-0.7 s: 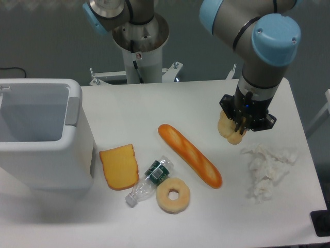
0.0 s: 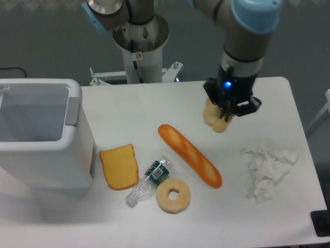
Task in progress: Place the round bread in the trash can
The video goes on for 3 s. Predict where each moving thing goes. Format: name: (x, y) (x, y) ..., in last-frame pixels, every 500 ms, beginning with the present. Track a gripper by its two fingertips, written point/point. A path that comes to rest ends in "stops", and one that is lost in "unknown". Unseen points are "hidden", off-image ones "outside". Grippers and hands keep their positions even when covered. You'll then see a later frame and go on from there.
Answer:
round bread roll: (217, 115) (167, 96) (104, 85) (60, 93) (33, 99) hidden hidden
gripper: (225, 121)/(225, 121) (174, 99)/(174, 99) (108, 85)/(108, 85) (64, 98)/(64, 98) (39, 105)/(28, 93) (51, 110)/(26, 87) (172, 117)/(142, 101)

